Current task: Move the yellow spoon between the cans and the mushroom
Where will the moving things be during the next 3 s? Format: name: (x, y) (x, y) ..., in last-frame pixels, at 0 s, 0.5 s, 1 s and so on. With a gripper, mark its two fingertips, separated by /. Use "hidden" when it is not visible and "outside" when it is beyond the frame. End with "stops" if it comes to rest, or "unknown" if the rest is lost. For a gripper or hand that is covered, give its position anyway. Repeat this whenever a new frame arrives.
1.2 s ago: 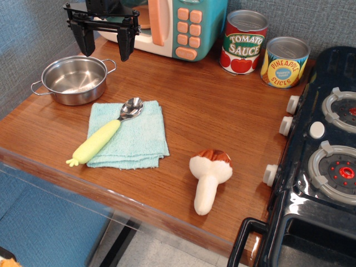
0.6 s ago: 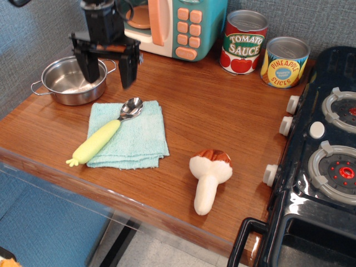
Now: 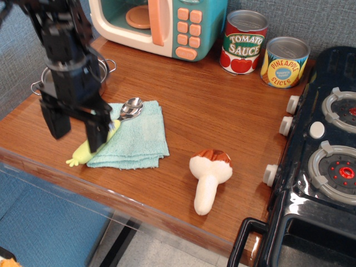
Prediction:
spoon with yellow handle: (106, 132) (106, 132) (105, 131) (132, 110) (168, 92) (188, 100) (208, 109)
black robot gripper: (59, 138)/(95, 152) (65, 148)/(96, 162) (70, 155)/(91, 165) (100, 133)/(118, 143) (135, 113)/(157, 125) (156, 119)/(183, 132) (176, 125)/(210, 139)

